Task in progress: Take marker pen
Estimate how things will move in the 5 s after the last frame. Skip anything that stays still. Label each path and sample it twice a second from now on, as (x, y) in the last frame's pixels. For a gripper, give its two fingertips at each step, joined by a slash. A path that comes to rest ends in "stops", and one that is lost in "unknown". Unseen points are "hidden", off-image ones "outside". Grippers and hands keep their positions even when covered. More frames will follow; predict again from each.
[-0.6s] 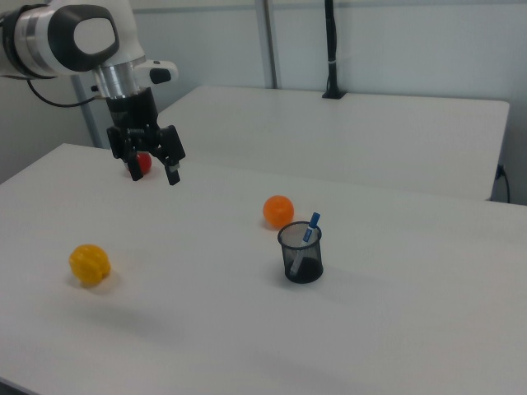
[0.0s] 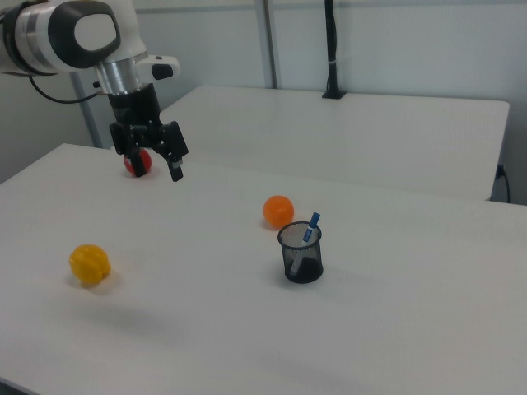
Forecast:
blue and white marker pen: (305, 244) (305, 244) (305, 244) (305, 244) (305, 244) (305, 244) (305, 244) (305, 243) (292, 231) (271, 211) (250, 191)
gripper: (177, 179)/(144, 175) (191, 183)/(157, 178) (234, 191)/(202, 182) (288, 204)/(258, 192) (318, 215)/(292, 201) (327, 223)/(308, 213) (326, 224)/(316, 217) (321, 221)/(316, 218) (323, 207)/(318, 204) (318, 161)/(313, 158) (268, 162)/(263, 160)

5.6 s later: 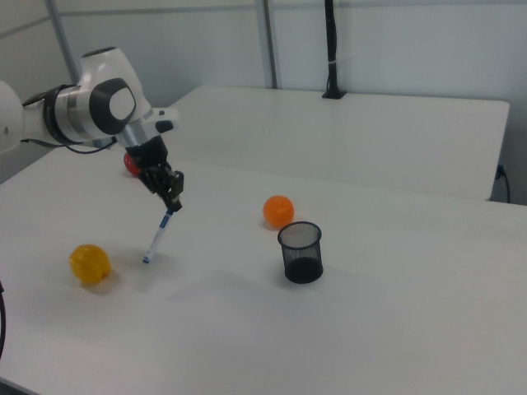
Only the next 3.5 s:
blue and white marker pen: (160, 235) (159, 255) (159, 274) (157, 273) stops
gripper: (178, 209)/(173, 208) (169, 238)/(163, 237) (176, 239)/(157, 236) (173, 208)/(144, 206) (154, 181)/(121, 178) (148, 179)/(115, 174) (151, 177)/(118, 172) (155, 176)/(122, 169)

